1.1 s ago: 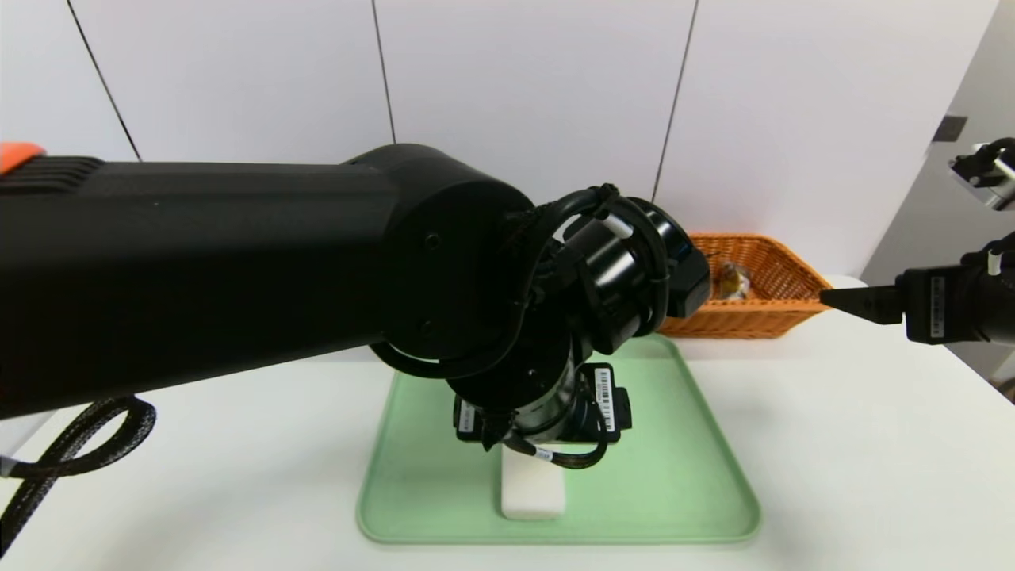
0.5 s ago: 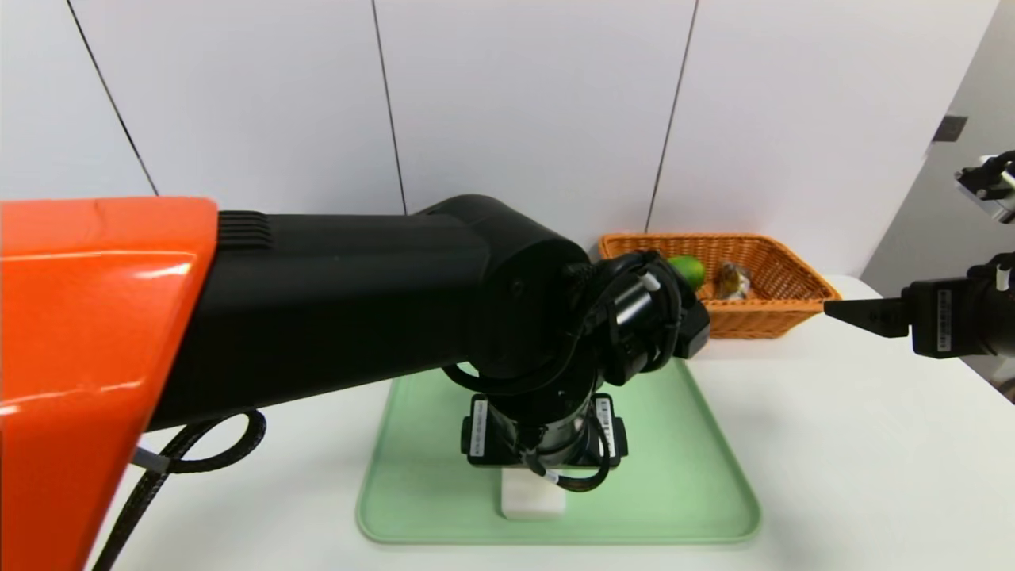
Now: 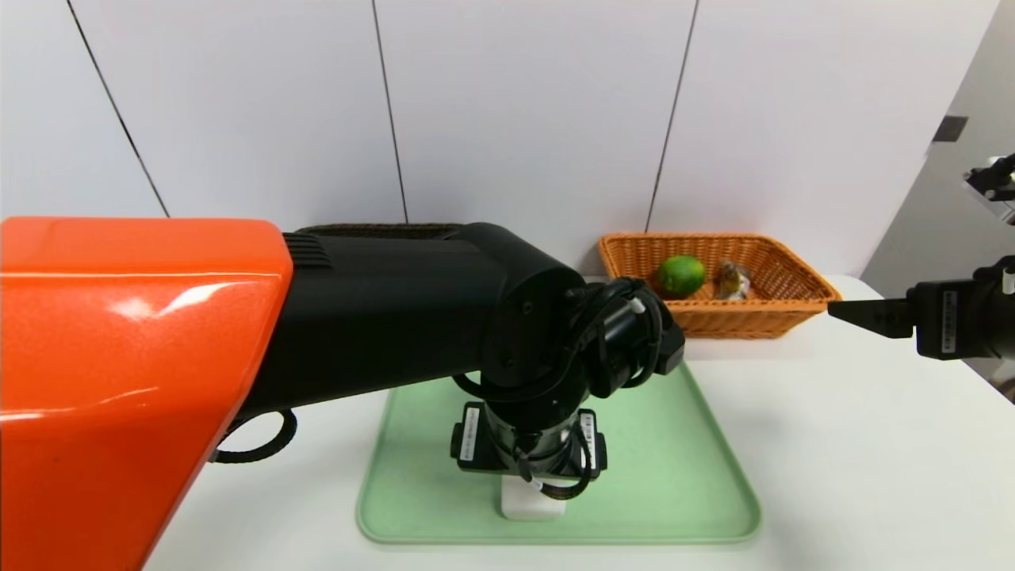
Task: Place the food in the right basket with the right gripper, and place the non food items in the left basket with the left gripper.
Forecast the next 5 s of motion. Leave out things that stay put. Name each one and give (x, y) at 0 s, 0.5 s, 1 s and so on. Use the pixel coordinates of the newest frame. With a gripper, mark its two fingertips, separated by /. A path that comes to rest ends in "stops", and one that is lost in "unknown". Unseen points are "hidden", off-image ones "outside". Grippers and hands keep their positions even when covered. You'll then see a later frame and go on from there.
white soap bar: (533, 482) (533, 482) (533, 482) (532, 482) (531, 482) (537, 431) (475, 304) (434, 253) (421, 261) (416, 275) (424, 282)
robot's left gripper: (481, 455)/(576, 462) (490, 449)/(582, 457) (491, 451)/(581, 460) (487, 452)/(574, 461) (507, 456)/(558, 461) (523, 410)/(576, 414) (462, 265)/(511, 266) (409, 210)/(450, 208) (408, 233)/(442, 232) (407, 253)/(439, 252) (407, 257)/(441, 256)
robot's right gripper: (836, 311)/(931, 302) (837, 315)/(933, 307) (838, 320)/(934, 311) (840, 327)/(936, 318) (839, 328)/(935, 319) (838, 339)/(933, 329) (837, 347)/(932, 337) (839, 357)/(934, 348) (850, 349)/(948, 341) (860, 353)/(962, 344) (868, 351)/(971, 342)

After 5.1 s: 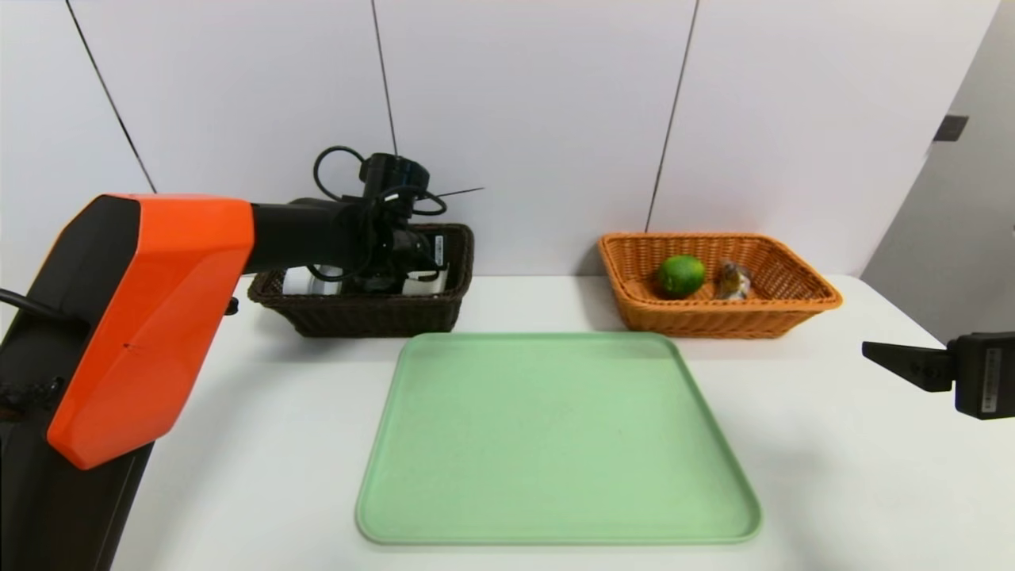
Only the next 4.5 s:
robot's left gripper: (406, 257)/(443, 256) (386, 221)/(439, 217) (248, 127)/(337, 126) outside/(4, 157) outside outside outside outside outside outside
robot's right gripper: (869, 351)/(972, 342) (872, 352)/(976, 343) (847, 309)/(933, 300) (854, 261)/(934, 255) (957, 384)/outside outside outside outside outside outside

